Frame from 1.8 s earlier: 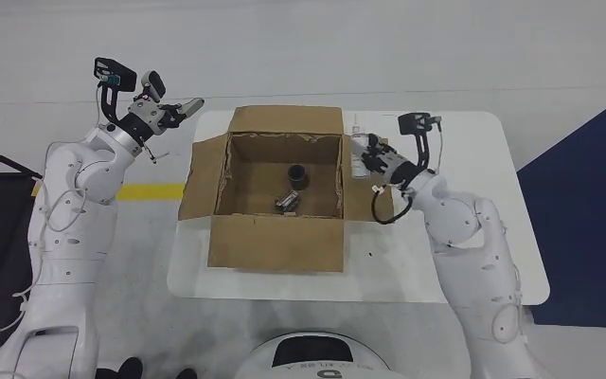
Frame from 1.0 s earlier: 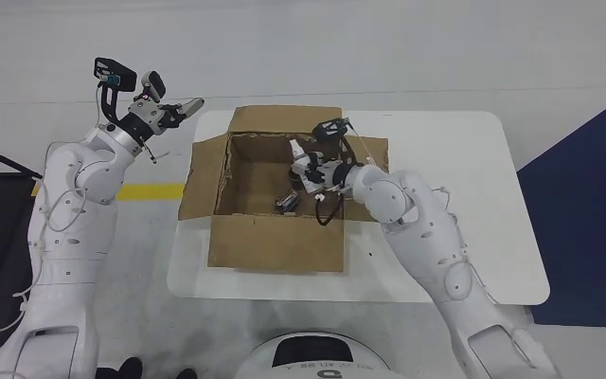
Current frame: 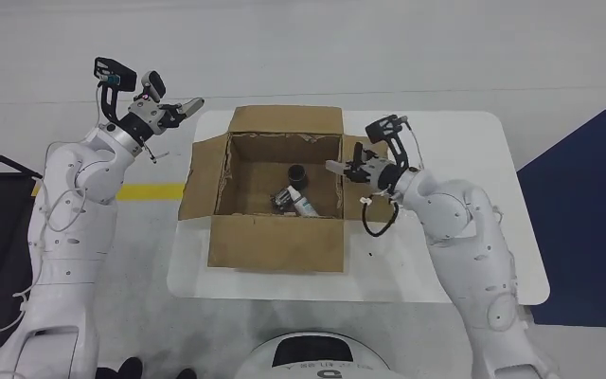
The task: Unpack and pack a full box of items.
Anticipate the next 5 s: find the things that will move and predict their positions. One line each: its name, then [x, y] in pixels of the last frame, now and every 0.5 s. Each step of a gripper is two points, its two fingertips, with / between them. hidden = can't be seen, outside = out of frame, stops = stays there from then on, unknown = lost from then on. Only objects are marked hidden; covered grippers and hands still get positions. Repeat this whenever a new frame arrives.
small tape roll: hidden hidden hidden [449, 223] [448, 223] [447, 223] [448, 214] [389, 180] [311, 176] hidden hidden
robot's right gripper: [323, 165]/[354, 149] [414, 183]/[441, 188] [439, 209]/[460, 218] [452, 216]/[469, 226] [453, 217]/[467, 224] [459, 222]/[461, 223] [457, 220]/[458, 220] [416, 165]/[416, 165] [304, 163]/[304, 163] [271, 185]/[299, 179] [319, 135]/[379, 140]

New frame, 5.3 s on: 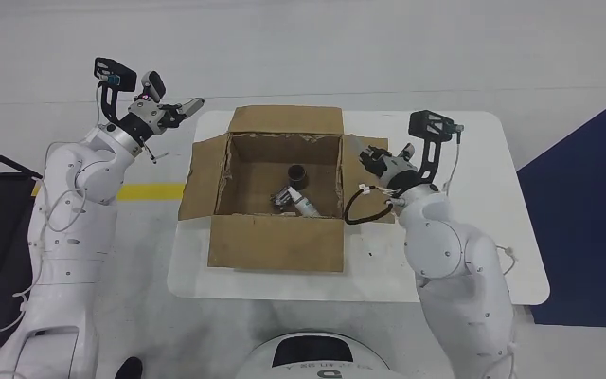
cardboard box: [282, 188] [282, 188] [280, 187] [271, 186] [265, 187] [264, 188] [264, 188] [264, 188] [264, 189] [270, 189] [275, 191]
robot's left gripper: [156, 76]/[203, 102] [156, 76]/[203, 102] [156, 76]/[203, 102] [156, 76]/[203, 102] [135, 86]/[187, 110] [117, 150]/[166, 166] [143, 164]/[187, 181] [143, 165]/[186, 181] [149, 155]/[188, 171] [165, 104]/[205, 136] [203, 119]/[235, 159]
robot's right gripper: [345, 136]/[398, 147] [377, 134]/[412, 161] [362, 162]/[394, 187] [368, 139]/[369, 178] [290, 156]/[314, 183] [259, 166]/[293, 186] [253, 159]/[294, 178] [255, 148]/[297, 168] [285, 122]/[317, 150] [322, 111]/[343, 144] [363, 107]/[375, 144]

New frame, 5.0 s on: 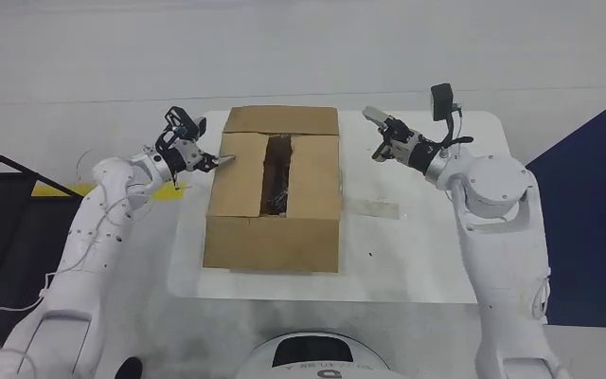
robot's left gripper: [203, 119]/[235, 159] [206, 119]/[237, 160] [200, 119]/[233, 160] [191, 114]/[227, 153] [158, 120]/[192, 161] [184, 116]/[218, 155] [188, 123]/[219, 162] stops
robot's right gripper: [363, 107]/[375, 144] [360, 92]/[361, 135] [336, 85]/[343, 125] [357, 64]/[332, 111] [325, 92]/[323, 136] [325, 113]/[331, 148] [346, 108]/[342, 145] [332, 194]/[344, 231] [339, 186]/[334, 232] [349, 150]/[339, 201] [318, 204]/[330, 247]

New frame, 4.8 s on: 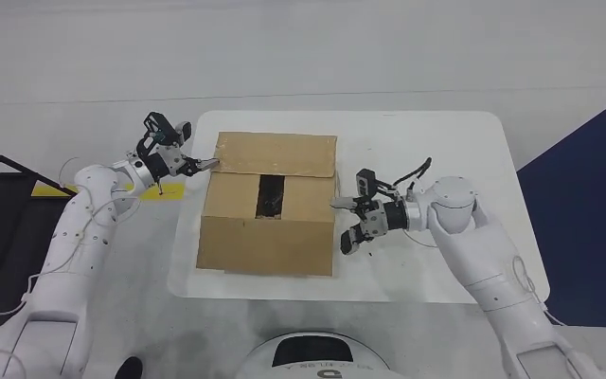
cardboard box: [270, 204] [270, 186] stops
clear tape strip: [338, 189] [338, 189] [338, 189] [338, 189] [338, 189] [338, 189] [338, 189] [338, 189] [338, 188] [338, 180] [335, 166]
robot's left gripper: [188, 123]/[219, 162] [188, 123]/[219, 162] [188, 123]/[219, 162] [154, 103]/[195, 138] [198, 134]/[228, 181] [200, 130]/[230, 177] stops
robot's right gripper: [328, 200]/[338, 244] [342, 176]/[328, 226] [326, 158]/[315, 205] [319, 141]/[317, 185] [358, 115]/[339, 154] [363, 117]/[351, 149] [358, 147]/[381, 158] [350, 197]/[400, 174] [327, 205]/[368, 180] [323, 177]/[362, 167] [326, 161]/[372, 152]

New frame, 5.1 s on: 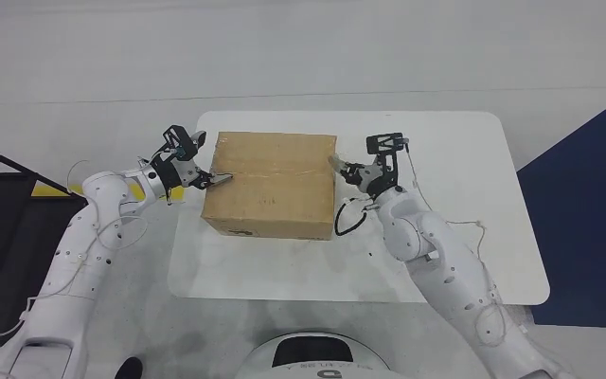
clear tape strip: [334, 165] [323, 155] [323, 152] [318, 153] [308, 158] [286, 171] [285, 169] [282, 171] [277, 174] [271, 178] [270, 179]
robot's left gripper: [203, 131]/[232, 177] [203, 131]/[232, 177] [203, 131]/[232, 177] [203, 131]/[232, 177] [203, 131]/[232, 177] [203, 131]/[232, 177] [203, 131]/[232, 177] [203, 131]/[232, 177] [203, 131]/[232, 177] [203, 131]/[232, 177] [170, 117]/[211, 159]
robot's right gripper: [326, 158]/[374, 149] [295, 140]/[359, 121] [304, 122]/[372, 109] [338, 174]/[393, 162] [315, 170]/[368, 152] [282, 177]/[332, 149] [265, 170]/[318, 139] [277, 177]/[326, 149] [236, 183]/[282, 149] [233, 150]/[291, 119] [318, 146]/[376, 131]

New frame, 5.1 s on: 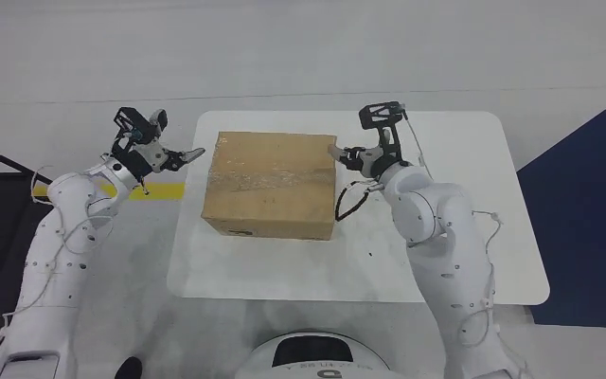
robot's left gripper: [162, 111]/[205, 152] [183, 141]/[211, 172] [194, 168]/[207, 186] [203, 171]/[212, 186] [199, 160]/[199, 160] [200, 157]/[200, 157] [202, 162]/[202, 162] [203, 165]/[203, 166] [206, 162]/[206, 162] [206, 159]/[206, 160] [206, 154]/[206, 154]
robot's right gripper: [324, 148]/[379, 135] [336, 160]/[389, 145] [336, 160]/[387, 148] [337, 167]/[387, 154] [334, 170]/[384, 157] [330, 173]/[379, 159] [326, 173]/[376, 158] [328, 175]/[378, 161] [329, 175]/[378, 161] [327, 152]/[355, 146] [316, 159]/[329, 160]

